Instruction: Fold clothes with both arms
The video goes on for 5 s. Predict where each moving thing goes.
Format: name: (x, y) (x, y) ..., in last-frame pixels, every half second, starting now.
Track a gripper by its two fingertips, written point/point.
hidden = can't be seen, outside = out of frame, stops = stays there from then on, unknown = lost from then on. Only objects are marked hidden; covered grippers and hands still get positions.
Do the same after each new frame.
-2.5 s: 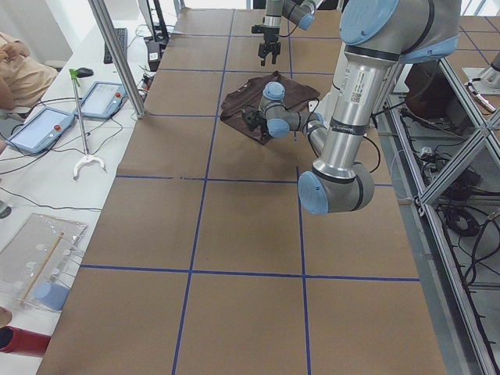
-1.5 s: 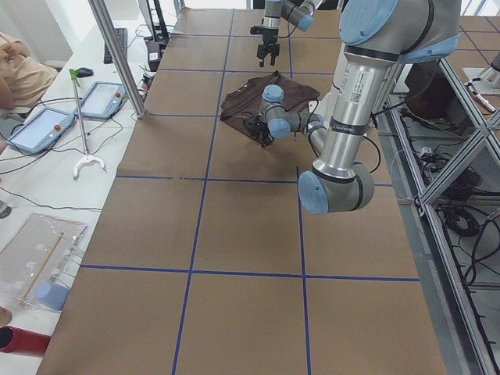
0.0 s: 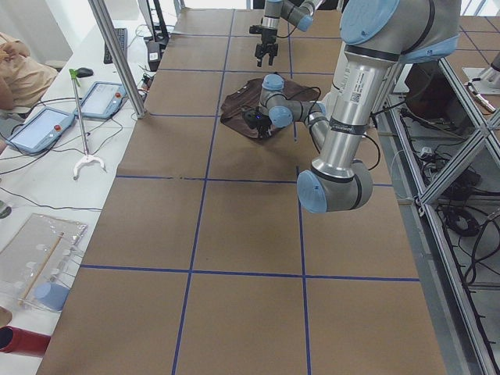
dark brown shirt: (267, 105) (254, 109) (241, 112) (232, 113) stops
robot's left gripper: (254, 137)/(254, 137) (213, 129)/(213, 128) (186, 127)/(186, 126) (177, 122)/(177, 121) (196, 130)/(194, 116) (203, 133)/(201, 120) stops
robot's right gripper: (258, 67)/(269, 66) (256, 67)/(266, 67) (255, 68)/(264, 68) (254, 74)/(264, 74) (261, 91)/(269, 87) (268, 101)/(270, 91) (269, 104)/(269, 92) (269, 97)/(269, 85) (268, 94)/(270, 84) (269, 98)/(275, 93) (270, 100)/(276, 96)

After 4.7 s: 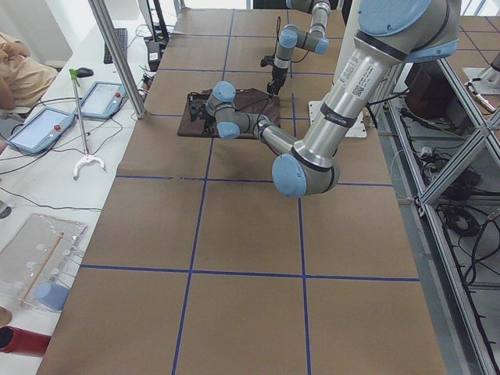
robot's left gripper: (204, 133)/(202, 119) (204, 133)/(202, 119) (203, 133)/(202, 119) (204, 133)/(202, 119) (204, 133)/(202, 119) (208, 134)/(205, 119) (235, 128)/(231, 114) (265, 132)/(260, 120) (280, 139)/(275, 130) (282, 139)/(277, 131) (283, 139)/(279, 132)

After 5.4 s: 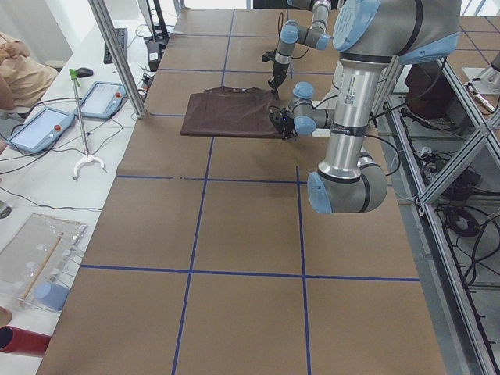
dark brown shirt: (232, 113) (236, 113) (239, 112) (243, 112) (239, 112) (235, 113) (231, 114) stops
robot's left gripper: (283, 139)/(280, 133) (282, 135)/(281, 134) (281, 129)/(281, 129) (292, 116)/(292, 116) (282, 104)/(282, 104) (257, 109)/(257, 109) (237, 112)/(237, 112) (228, 116)/(228, 115) (209, 127)/(209, 126) (191, 138)/(189, 127) (198, 146)/(200, 128)
robot's right gripper: (273, 94)/(274, 93) (273, 94)/(274, 93) (273, 93)/(274, 93) (280, 83)/(281, 83) (270, 74)/(271, 73) (248, 75)/(249, 74) (232, 81)/(233, 81) (226, 83)/(227, 83) (214, 88)/(216, 88) (193, 81)/(201, 79) (196, 54)/(205, 51)

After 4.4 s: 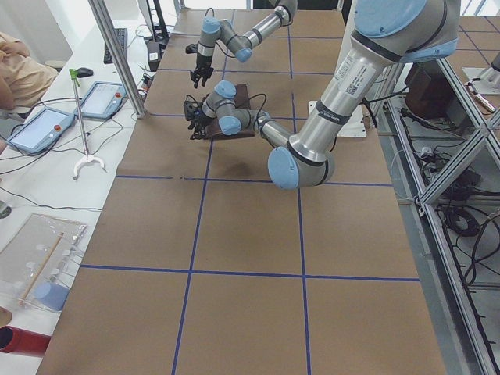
robot's left gripper: (191, 138)/(189, 129) (198, 142)/(198, 124) (185, 179)/(195, 160) (180, 224)/(194, 201) (186, 239)/(198, 214) (194, 242)/(205, 217) (198, 247)/(208, 222) (207, 254)/(217, 229) (207, 252)/(218, 228) stops
robot's right gripper: (194, 86)/(202, 84) (194, 61)/(205, 58) (210, 27)/(214, 23) (223, 10)/(224, 5) (238, 10)/(239, 4) (242, 12)/(242, 6) (242, 14)/(243, 8) stops

